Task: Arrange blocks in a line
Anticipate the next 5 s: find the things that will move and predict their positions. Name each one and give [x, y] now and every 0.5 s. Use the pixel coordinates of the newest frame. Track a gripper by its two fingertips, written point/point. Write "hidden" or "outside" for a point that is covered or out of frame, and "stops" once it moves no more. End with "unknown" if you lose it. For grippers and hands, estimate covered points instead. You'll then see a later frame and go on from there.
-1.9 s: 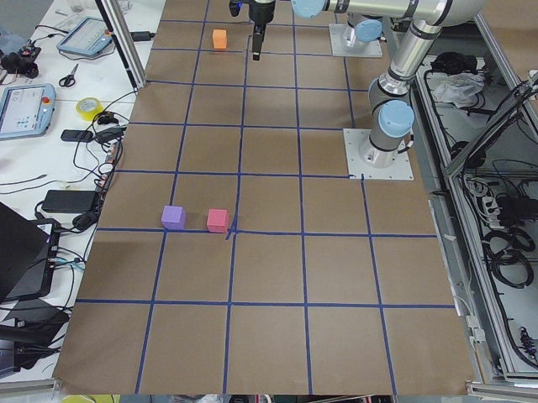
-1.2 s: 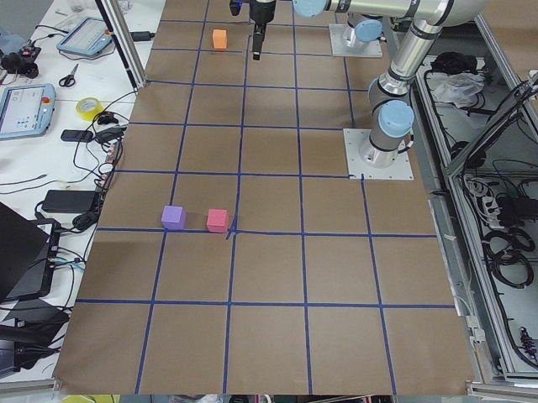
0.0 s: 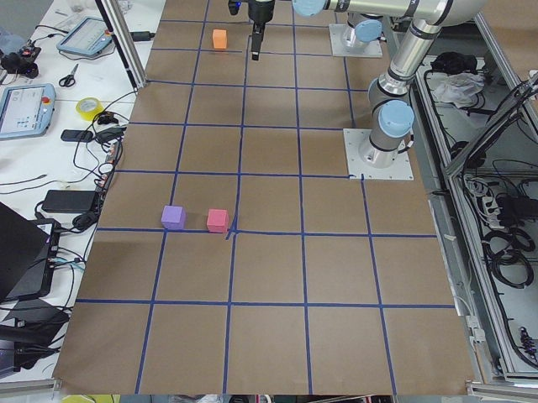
orange block: [219, 39] [219, 39] [219, 39] [219, 39] [219, 39] [219, 39] [219, 39] [216, 39] [215, 44] [216, 65] [217, 86]
robot's left gripper: [255, 60]/[258, 44] [256, 68]/[255, 53] [255, 70]/[253, 55] [250, 65]/[249, 49] [249, 59]/[248, 43] [253, 57]/[253, 41] stops
robot's right gripper: outside outside outside [232, 11]/outside [217, 29]/[217, 18] [213, 41]/[214, 30] [215, 45]/[215, 35] [213, 41]/[214, 34] [207, 50]/[209, 42] [208, 78]/[209, 71] [211, 93]/[212, 85]

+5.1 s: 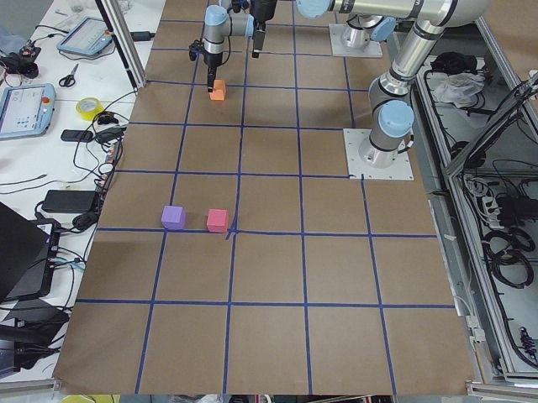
orange block: [217, 90] [217, 90] [217, 90] [217, 90] [217, 90] [217, 90] [217, 90] [217, 90] [212, 97] [203, 109] [197, 132]
robot's left gripper: [255, 58]/[255, 41] [250, 72]/[251, 56] [231, 90]/[232, 75] [216, 83]/[217, 68] [210, 83]/[211, 68] [212, 92]/[213, 78] [215, 97]/[216, 84] [216, 97]/[217, 86] [213, 94]/[213, 86] [200, 112]/[199, 103] [196, 141]/[196, 131]
robot's right gripper: [210, 92]/[212, 82] [211, 65]/[214, 53] [222, 18]/[224, 6] [239, 1]/outside outside outside outside stops

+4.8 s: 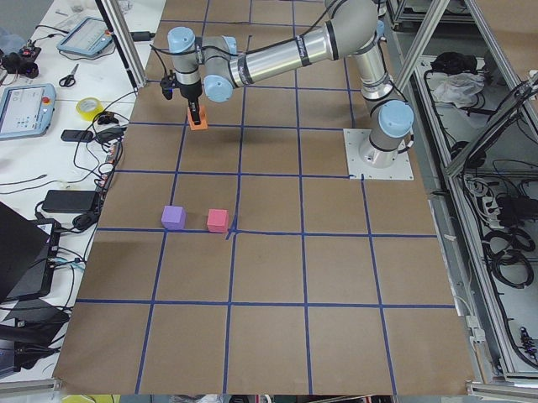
orange block: [198, 118] [197, 160] [194, 193] [191, 207] [192, 210] [194, 213] [195, 215] stops
robot's left gripper: [197, 130]/[197, 120] [193, 173]/[194, 161] [192, 203]/[194, 190] [188, 215]/[190, 202] [189, 218]/[191, 205] [191, 220]/[193, 207] [193, 222]/[195, 209] [194, 225]/[197, 212] stops

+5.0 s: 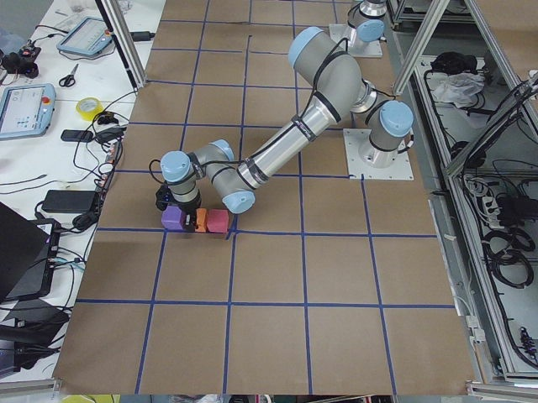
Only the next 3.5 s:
robot's left gripper: [195, 228]/[198, 215] [194, 231]/[199, 211] [189, 220]/[194, 199] [214, 168]/[219, 145] [260, 120]/[258, 97] [256, 89]/[253, 69] [255, 63]/[252, 45] [250, 58]/[249, 41]

